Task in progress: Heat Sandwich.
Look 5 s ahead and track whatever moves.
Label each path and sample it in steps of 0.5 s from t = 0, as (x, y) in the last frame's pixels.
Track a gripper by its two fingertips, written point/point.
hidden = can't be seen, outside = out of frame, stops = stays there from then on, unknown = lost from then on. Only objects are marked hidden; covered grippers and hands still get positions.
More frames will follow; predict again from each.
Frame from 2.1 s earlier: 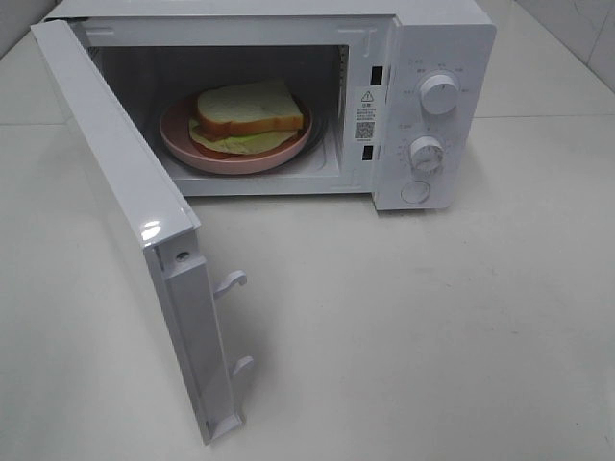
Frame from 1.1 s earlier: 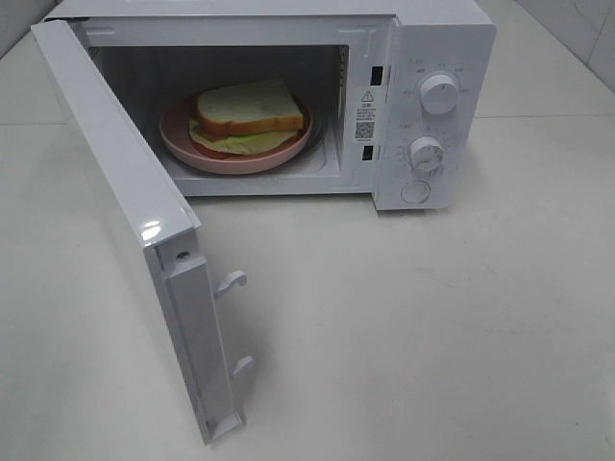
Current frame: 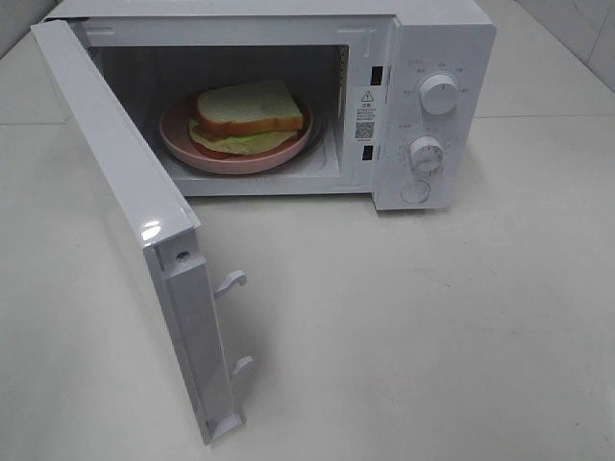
white microwave door: (131, 211) (131, 211) (131, 211) (131, 211) (131, 211) (131, 211) (131, 211) (131, 211) (131, 211) (173, 180) (215, 149)

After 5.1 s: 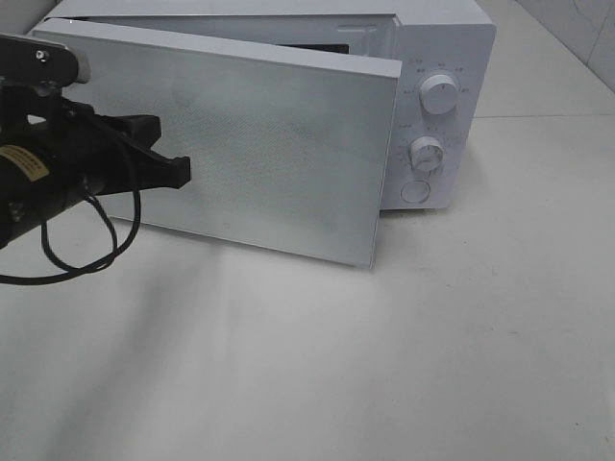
white microwave door: (224, 143) (225, 131) (226, 124) (226, 121) stops
left gripper: (149, 123)/(157, 129) (209, 104)/(217, 109) (262, 94)/(269, 99) (295, 96)/(303, 101) (319, 101)/(327, 105) (324, 102)/(332, 106) (315, 97)/(322, 101) (297, 113)/(305, 118) (277, 146)/(285, 151) (293, 192)/(300, 200) (159, 218)/(163, 228)

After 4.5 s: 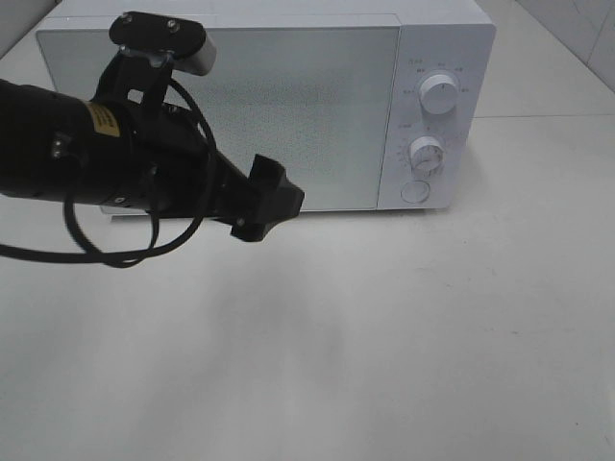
left gripper: (293, 192)/(300, 200) (159, 218)/(163, 228) outside outside outside outside outside outside outside outside outside

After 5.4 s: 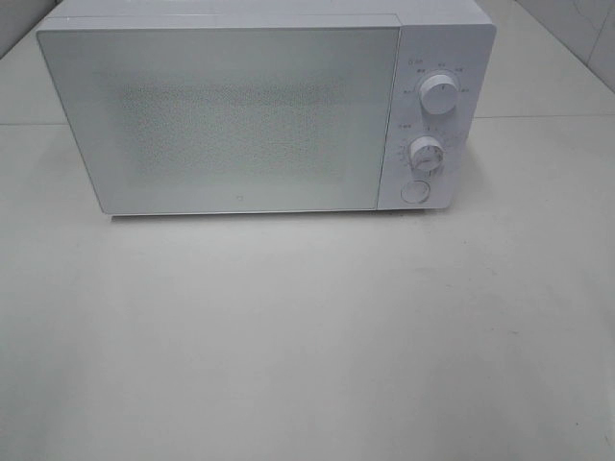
right gripper: outside outside (540, 86)/(546, 77) (511, 104)/(517, 95) (481, 121)/(489, 113) (458, 158)/(467, 153) (455, 172)/(464, 168) (429, 161)/(455, 159) (411, 155)/(451, 154) (404, 156)/(453, 155) (396, 157)/(455, 156)

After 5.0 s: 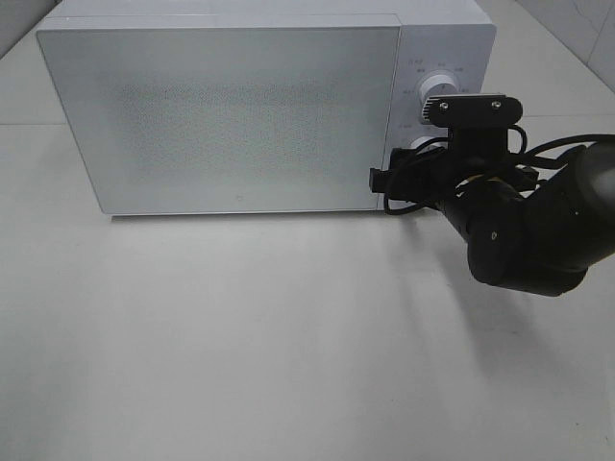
right gripper: (396, 157)/(455, 156) (406, 156)/(446, 155) (409, 156)/(443, 155) (412, 149)/(441, 160) (414, 143)/(439, 165) (423, 138)/(431, 170) (431, 138)/(422, 170) (434, 138)/(420, 170) (437, 137)/(423, 178) (441, 135)/(427, 188) (444, 134)/(431, 198)

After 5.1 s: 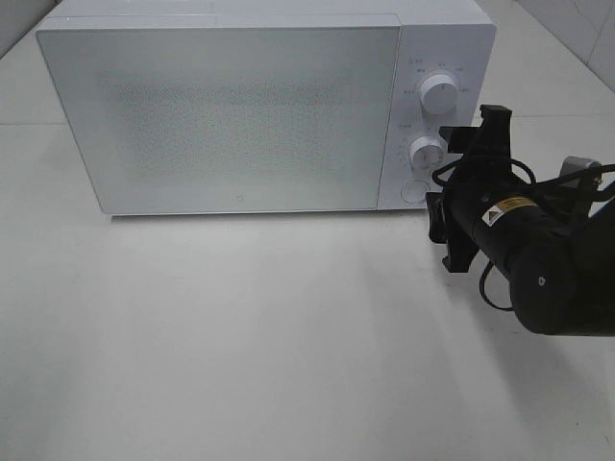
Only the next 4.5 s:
right gripper: (445, 134)/(431, 200) (449, 148)/(440, 204) (453, 163)/(449, 209) (456, 178)/(458, 213) outside outside outside outside outside outside

